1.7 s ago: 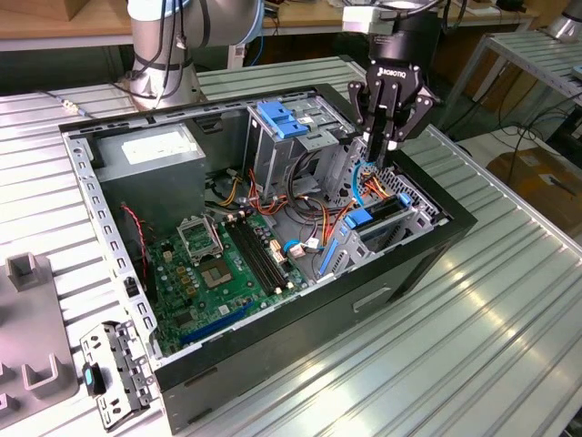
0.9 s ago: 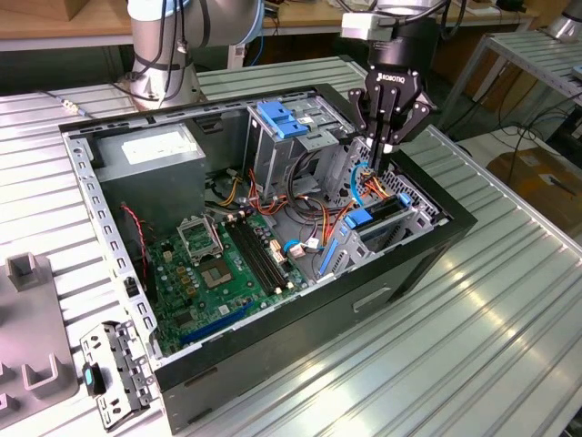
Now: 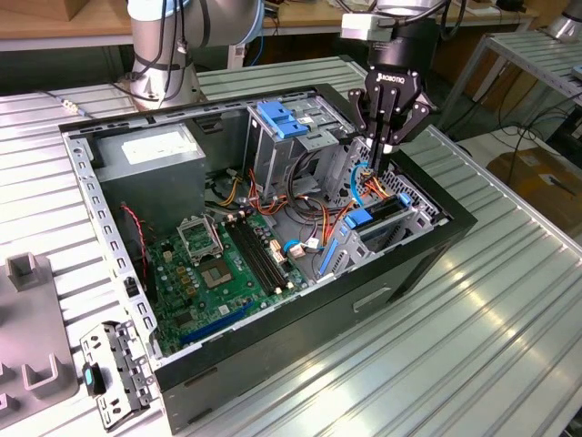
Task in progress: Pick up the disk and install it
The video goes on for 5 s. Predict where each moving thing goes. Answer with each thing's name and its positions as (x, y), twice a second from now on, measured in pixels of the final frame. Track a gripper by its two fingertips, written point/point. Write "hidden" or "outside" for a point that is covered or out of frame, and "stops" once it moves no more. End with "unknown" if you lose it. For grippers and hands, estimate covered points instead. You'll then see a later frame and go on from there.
gripper: (378, 166)/(382, 168) (378, 166)/(382, 168) (377, 167)/(380, 169) (375, 170)/(379, 171) (376, 172)/(379, 173) (372, 173)/(376, 175) (365, 172)/(368, 174) (359, 169)/(362, 171) (357, 168)/(360, 170) (357, 169)/(360, 171) (362, 175)/(365, 178)

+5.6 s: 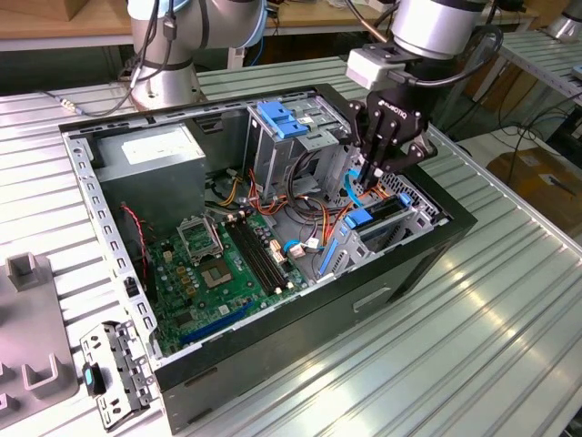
gripper: (366, 181)/(370, 184) (365, 181)/(368, 184) (365, 181)/(368, 184) (365, 181)/(368, 184) (364, 182)/(367, 185) (372, 188)/(375, 190) (377, 193)/(380, 196) stops

